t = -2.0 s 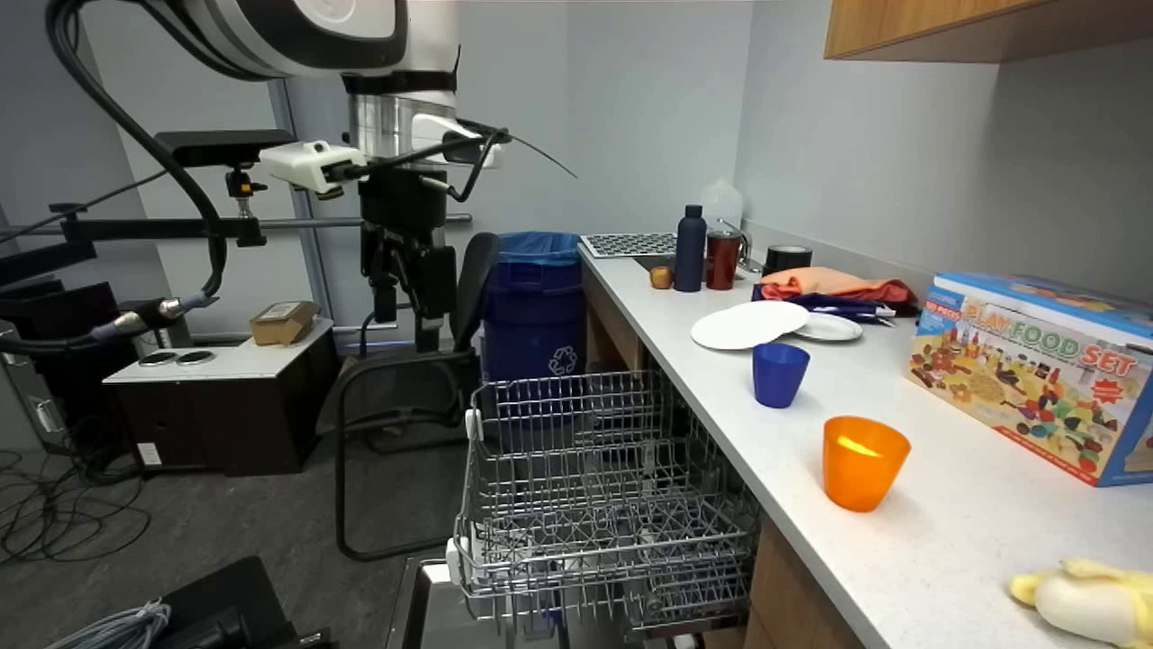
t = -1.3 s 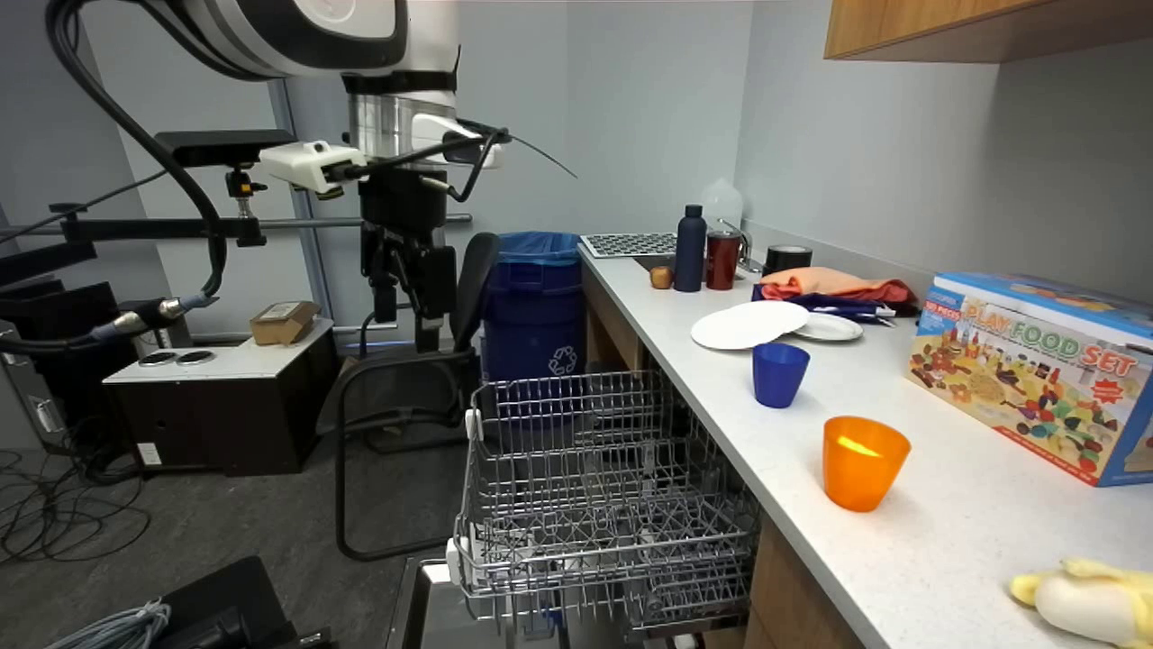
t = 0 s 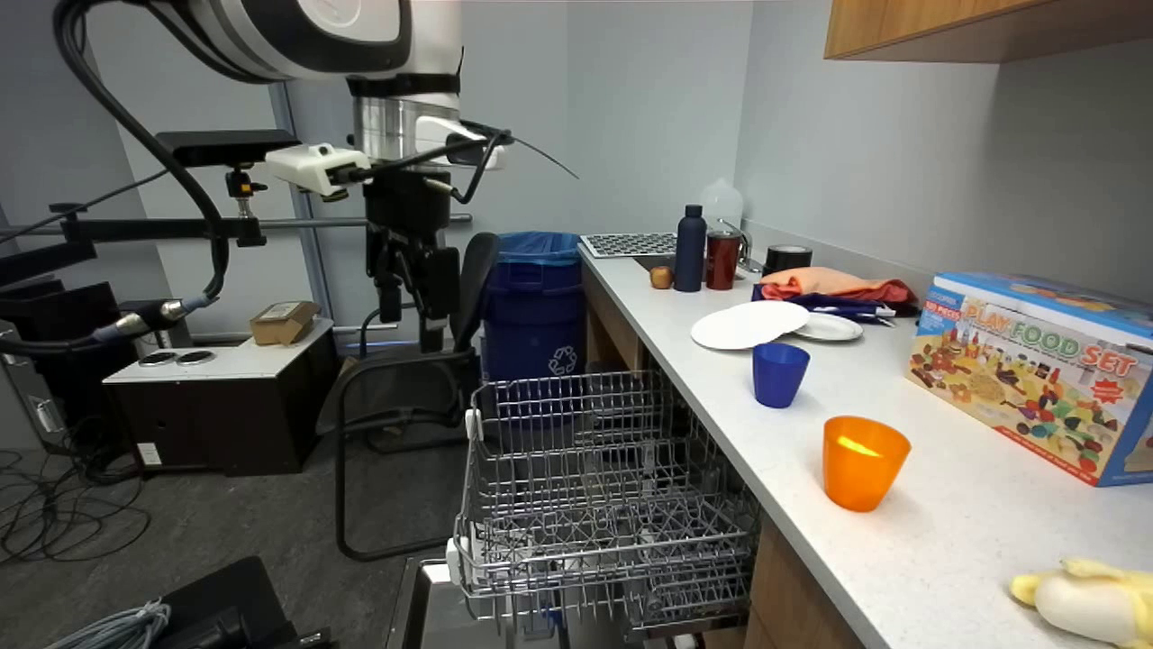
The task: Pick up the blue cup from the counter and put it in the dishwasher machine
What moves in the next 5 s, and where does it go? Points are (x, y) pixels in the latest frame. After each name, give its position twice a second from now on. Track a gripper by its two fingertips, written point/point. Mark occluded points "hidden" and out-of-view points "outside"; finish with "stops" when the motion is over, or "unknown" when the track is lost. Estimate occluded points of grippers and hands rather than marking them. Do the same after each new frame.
gripper: (433, 346)/(396, 320) (475, 330)/(442, 305) (549, 313)/(522, 289) (607, 304)/(584, 280) (614, 303)/(592, 280) (620, 308)/(599, 284) (688, 321)/(674, 293) (744, 338)/(736, 308) (779, 363)/(774, 332) (784, 383)/(780, 351) (780, 396)/(776, 366)

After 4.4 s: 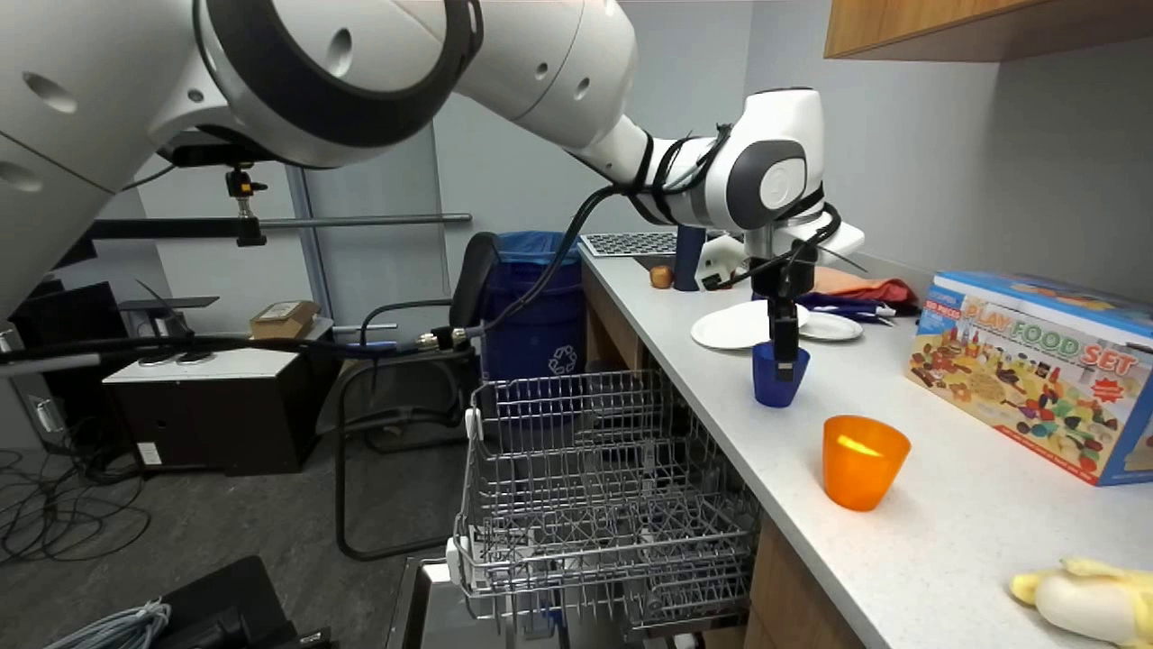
blue cup: (778, 375) (778, 375) (777, 370) (759, 363) (708, 339) (627, 329) (604, 351) (585, 376) (572, 398) (576, 409) (579, 416)
gripper: (785, 380)/(781, 348) (781, 395)/(777, 364) (777, 384)/(775, 368) (765, 371)/(765, 369) (720, 347)/(719, 345) (644, 332)/(642, 331) (591, 356)/(590, 355) (585, 379)/(584, 378) (589, 399)/(587, 399) (592, 413)/(590, 413) (595, 419)/(594, 418)

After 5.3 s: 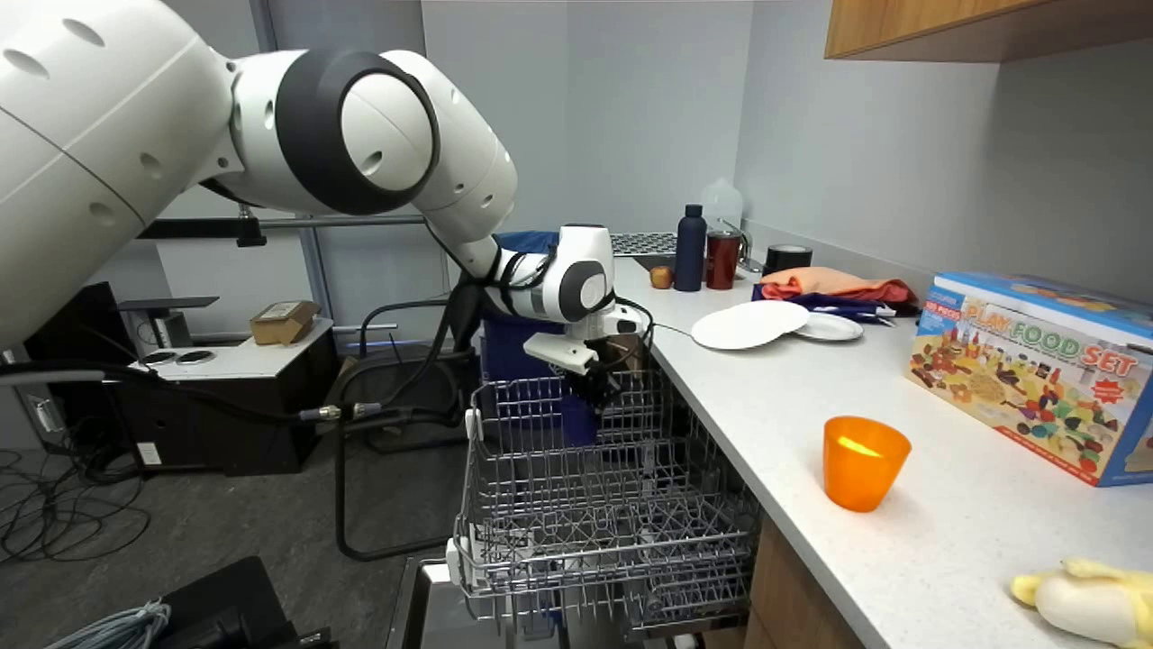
blue cup: (580, 418) (580, 438) (580, 458) (584, 451) (580, 448) (567, 444) (555, 454) (555, 455) (556, 458) (557, 462) (558, 471)
gripper: (596, 419)/(594, 419) (592, 424)/(590, 423) (598, 458)/(596, 457) (599, 451)/(598, 450) (597, 446)/(596, 445) (579, 446)/(578, 445) (569, 452)/(568, 451) (569, 452)/(568, 451) (570, 452)/(568, 451) (572, 455)/(566, 452) (580, 456)/(558, 445)

